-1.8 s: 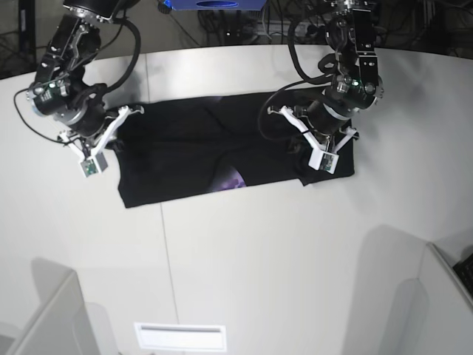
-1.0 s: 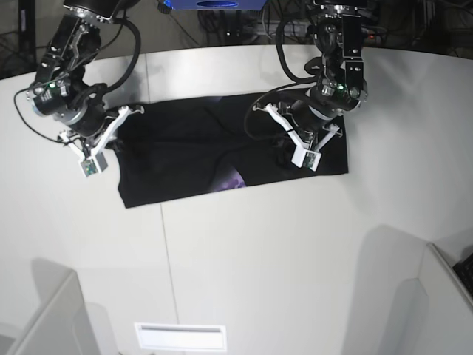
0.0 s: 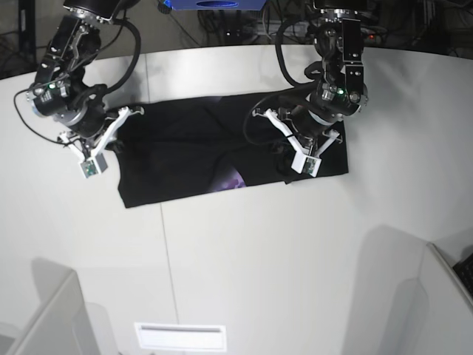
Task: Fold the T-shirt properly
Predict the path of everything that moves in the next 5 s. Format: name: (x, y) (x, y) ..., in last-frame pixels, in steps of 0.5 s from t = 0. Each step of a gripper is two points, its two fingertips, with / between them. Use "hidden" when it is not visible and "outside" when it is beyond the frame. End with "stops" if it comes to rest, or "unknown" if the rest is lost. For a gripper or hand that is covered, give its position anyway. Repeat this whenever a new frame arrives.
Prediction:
black T-shirt with orange and purple print: (228, 145) (228, 145) (228, 145) (228, 145) (228, 145) (228, 145) (225, 144) (219, 144) (228, 147) (245, 146) (256, 145)
robot's left gripper: (271, 151)/(269, 151) (273, 151)/(247, 142) (274, 150)/(265, 147) (412, 115)/(412, 115) (403, 106)/(403, 106) (364, 115)/(363, 115) (346, 140)/(346, 140) (330, 146)/(330, 146) (346, 135)/(346, 135) (358, 130)/(358, 130) (361, 124)/(361, 124)
robot's right gripper: (125, 156)/(125, 156) (125, 155)/(125, 155) (123, 164)/(123, 164) (125, 176)/(102, 175) (125, 176)/(109, 167) (133, 170)/(121, 160) (135, 155)/(133, 154) (121, 171)/(120, 170) (165, 181)/(164, 180) (205, 176)/(204, 176) (225, 168)/(224, 168)

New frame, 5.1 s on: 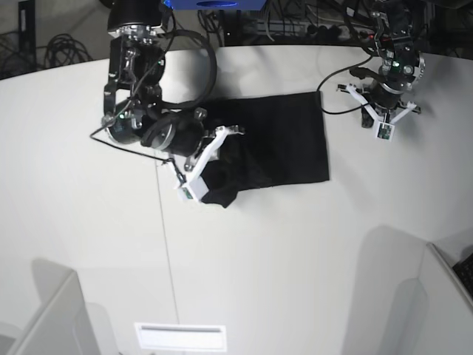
black T-shirt with orange and purple print: (258, 145) (268, 143) (270, 142) (272, 141) (273, 141) (273, 140) (273, 139) (273, 139) (273, 139) (275, 138) (278, 137)
robot's left gripper: (364, 123)/(363, 123) (366, 114)/(366, 114) (377, 106)/(377, 106) (377, 106)/(377, 106) (384, 102)/(384, 102) (429, 93)/(429, 93) (440, 91)/(440, 91) (435, 84)/(435, 84) (434, 85)/(434, 85) (434, 85)/(434, 85) (424, 86)/(424, 86)
robot's right gripper: (239, 164)/(238, 164) (273, 161)/(272, 161) (289, 157)/(288, 157) (299, 153)/(297, 153) (305, 148)/(303, 148) (314, 145)/(298, 147) (355, 153)/(339, 160) (280, 194)/(280, 194) (243, 164)/(243, 164) (274, 149)/(274, 149) (333, 153)/(333, 153)

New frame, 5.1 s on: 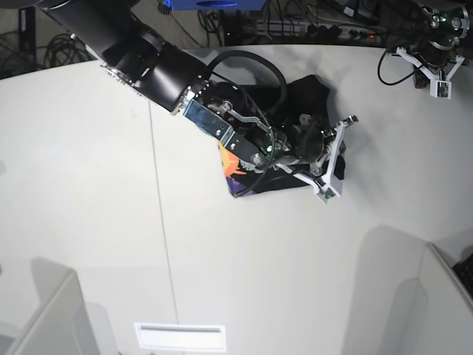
black T-shirt with orange and purple print: (279, 137) (279, 137) (279, 137) (279, 138) (271, 137) (254, 131) (242, 122) (234, 120) (228, 115) stops
robot's left gripper: (418, 88)/(418, 88) (397, 119)/(376, 116) (373, 140)/(340, 139) (349, 132)/(326, 134) (319, 136)/(315, 136) (296, 148)/(293, 146) (273, 157)/(271, 153) (247, 161)/(247, 156) (229, 154)/(229, 150) (231, 153)/(232, 149) (233, 154)/(234, 150)
robot's right gripper: (342, 153)/(341, 153) (267, 178)/(267, 179) (235, 166)/(235, 166) (214, 166)/(214, 166) (185, 154)/(184, 154) (125, 145)/(125, 145) (93, 136)/(93, 136) (90, 129)/(90, 129) (93, 126)/(93, 126) stops

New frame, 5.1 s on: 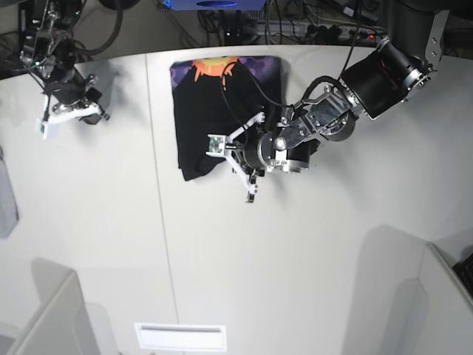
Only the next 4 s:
robot's left gripper: (233, 155)/(234, 150) (233, 185)/(237, 159) (228, 241)/(222, 218) (290, 158)/(290, 158) (308, 65)/(308, 65) (315, 6)/(315, 6) outside (304, 4)/(304, 3) (303, 18)/(303, 18)
robot's right gripper: (93, 126)/(93, 126) (94, 127)/(94, 127) (92, 127)/(92, 127) (92, 123)/(92, 123) (81, 85)/(81, 85) (72, 32)/(72, 33) outside outside (161, 0)/(161, 0)

